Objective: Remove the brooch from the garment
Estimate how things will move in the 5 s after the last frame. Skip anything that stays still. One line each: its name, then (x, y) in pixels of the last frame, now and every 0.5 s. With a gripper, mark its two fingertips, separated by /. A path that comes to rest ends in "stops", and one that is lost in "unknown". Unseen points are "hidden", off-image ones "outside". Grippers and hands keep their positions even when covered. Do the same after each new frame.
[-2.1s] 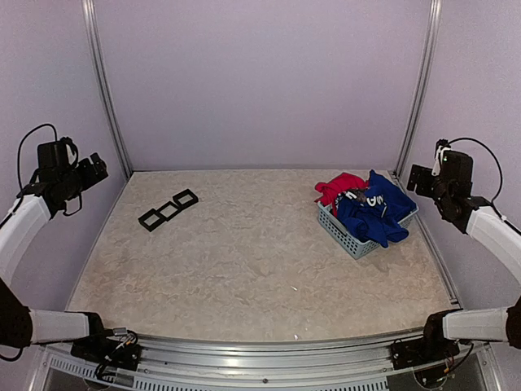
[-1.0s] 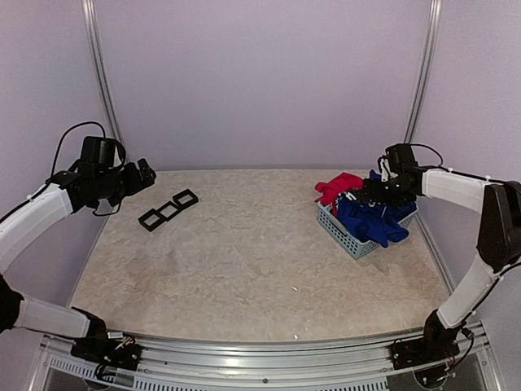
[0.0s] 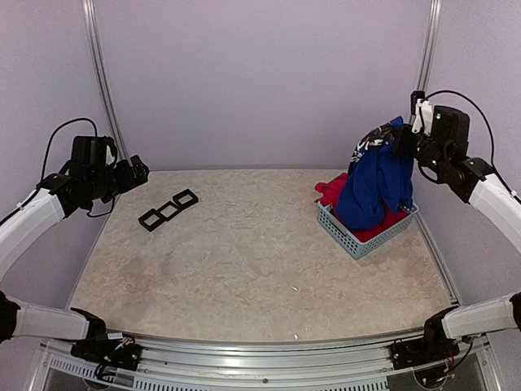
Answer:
blue printed T-shirt: (378, 176) (308, 137) (230, 228) (213, 266) (212, 267) (212, 267) (219, 254) (227, 204) (218, 148) (219, 157) (228, 208)
round white-backed brooch: hidden hidden (278, 229) (278, 229) (278, 229) (278, 229) (271, 218) (257, 199) hidden hidden hidden
robot's left gripper: (120, 184)/(147, 170) (121, 174)/(148, 159) (126, 184)/(153, 171) (187, 239)/(215, 236) (222, 266)/(247, 267) (227, 273)/(247, 278) (225, 272)/(225, 272) (141, 158)/(142, 158) (134, 111)/(135, 111) (144, 91)/(145, 91) (155, 199)/(156, 199)
robot's right gripper: (393, 130)/(394, 130) (329, 66)/(331, 66) (254, 178)/(280, 170) (283, 232)/(307, 224) (285, 256)/(305, 250) (288, 265)/(301, 262) (298, 251)/(299, 251) (316, 124)/(317, 124) (321, 84)/(322, 84) (331, 58)/(332, 58) (339, 189)/(340, 189)

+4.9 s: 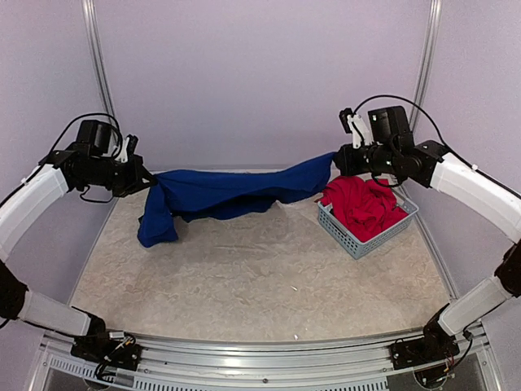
blue printed T-shirt: (226, 194) (233, 255) (230, 262) stops
round white-backed brooch: hidden (249, 266) (250, 271) (250, 271) (250, 272) (250, 273) (248, 279) stops
robot's left gripper: (155, 181)/(156, 181) (157, 258)/(178, 243) (182, 223)/(209, 209) (218, 248)/(242, 249) (230, 269)/(246, 273) (234, 290)/(245, 293) (236, 299)/(237, 299) (226, 283)/(241, 289) (241, 259)/(262, 271) (238, 272)/(257, 285) (244, 278)/(250, 282)
robot's right gripper: (336, 158)/(336, 158) (324, 269)/(347, 269) (302, 250)/(328, 244) (299, 242)/(319, 238) (297, 231)/(312, 227) (294, 237)/(305, 234) (301, 233)/(302, 233) (297, 227)/(315, 221) (299, 227)/(319, 223) (304, 226)/(324, 223) (304, 225)/(323, 223)

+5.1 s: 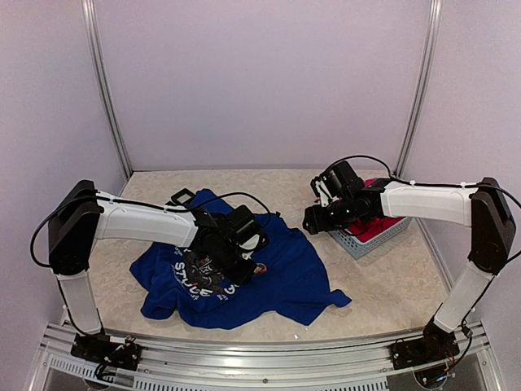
blue printed T-shirt: (232, 265) (228, 261) (221, 257) (219, 260) (221, 265) stops
round white-backed brooch: (248, 279) (245, 264) (244, 238) (249, 232) (253, 237) (253, 237) (253, 237) stops
round reddish picture brooch: (260, 268) (257, 259) (255, 239) (261, 234) (265, 240) stops
robot's left gripper: (245, 278)/(249, 281) (243, 269)/(245, 270) (237, 231)/(238, 231) (247, 230)/(248, 230) (249, 237)/(250, 237) stops
robot's right gripper: (304, 225)/(323, 223) (301, 221)/(320, 219) (290, 223)/(304, 222) (276, 221)/(283, 221) (267, 235)/(271, 234) (263, 237)/(267, 236) (259, 238)/(261, 238) (257, 239)/(258, 239) stops

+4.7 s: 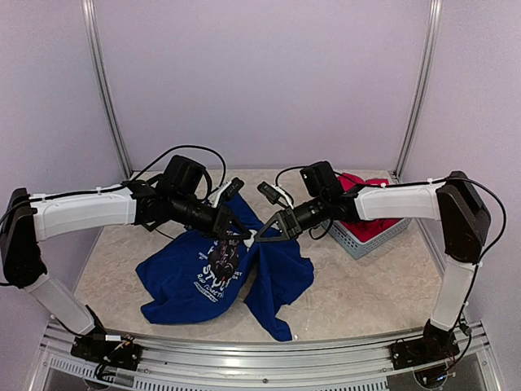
robot's right gripper: (255, 240)/(256, 240) (254, 239)/(255, 239) (252, 241)/(253, 241) (250, 241)/(253, 241) (259, 221)/(265, 219) (258, 229)/(262, 228) (256, 232)/(258, 232) stops

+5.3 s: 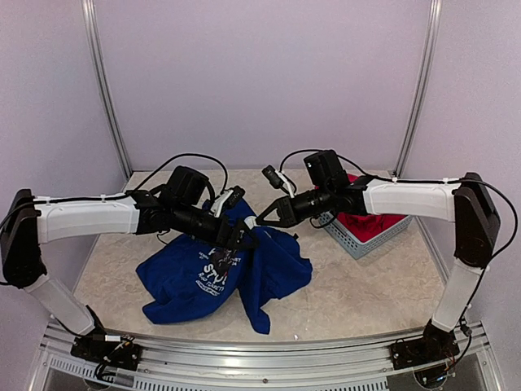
round white-backed brooch: (251, 222) (255, 218) (256, 219) (264, 226) (273, 215) (273, 197) (259, 203) (254, 204) (253, 204) stops
round reddish picture brooch: (267, 233) (271, 229) (271, 230) (270, 238) (269, 250) (271, 266) stops
robot's left gripper: (241, 242)/(259, 243) (246, 247)/(256, 249) (254, 243)/(254, 243) (247, 235)/(247, 235) (231, 238)/(248, 239) (210, 200)/(229, 194) (234, 202)/(244, 197) (243, 207)/(248, 204) (247, 207)/(248, 207) (243, 203)/(243, 203) (243, 199)/(243, 198)
robot's right gripper: (257, 222)/(258, 221) (262, 217)/(262, 216) (262, 218)/(263, 217) (270, 223)/(271, 222) (279, 220)/(280, 219) (278, 194)/(279, 194) (265, 199)/(265, 199) (261, 201)/(261, 201) (259, 202)/(259, 202) (259, 208)/(265, 207) (255, 206)/(260, 204)

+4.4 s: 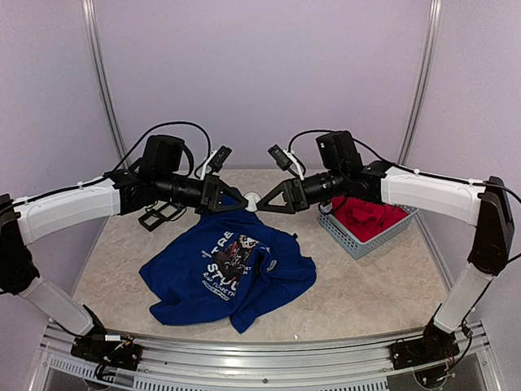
round white-backed brooch: (252, 202) (252, 201) (252, 200) (251, 200) (250, 200) (248, 202) (247, 203) (247, 204) (248, 204) (244, 205) (232, 205)
robot's right gripper: (258, 207)/(263, 206) (256, 208)/(261, 206) (255, 205)/(258, 203) (254, 204)/(256, 203) (252, 204)/(253, 203) (250, 205)/(251, 205) (250, 206)/(251, 207) (251, 207)/(253, 207) (253, 206)/(255, 206) (253, 205)/(256, 206) (262, 198)/(270, 200)

